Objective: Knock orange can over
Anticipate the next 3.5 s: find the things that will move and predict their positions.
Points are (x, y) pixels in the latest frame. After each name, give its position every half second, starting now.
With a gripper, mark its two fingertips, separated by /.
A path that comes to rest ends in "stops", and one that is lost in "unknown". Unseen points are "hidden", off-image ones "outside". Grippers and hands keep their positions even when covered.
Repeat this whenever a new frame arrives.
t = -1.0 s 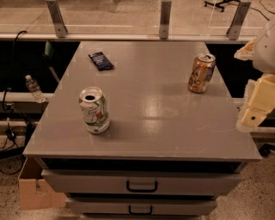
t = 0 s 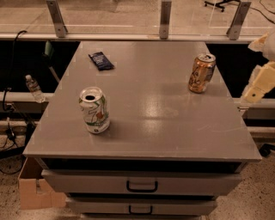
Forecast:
orange can: (202, 73) (202, 73) (202, 73) (202, 73) (192, 75) (170, 83) (155, 87) (148, 87)
robot gripper: (245, 104)/(250, 46) (237, 92)/(247, 47) (224, 89)/(231, 53) (213, 93)/(217, 58) (195, 98)/(199, 59) (175, 91)/(172, 51) (169, 86)/(162, 45) (169, 83)/(162, 41)

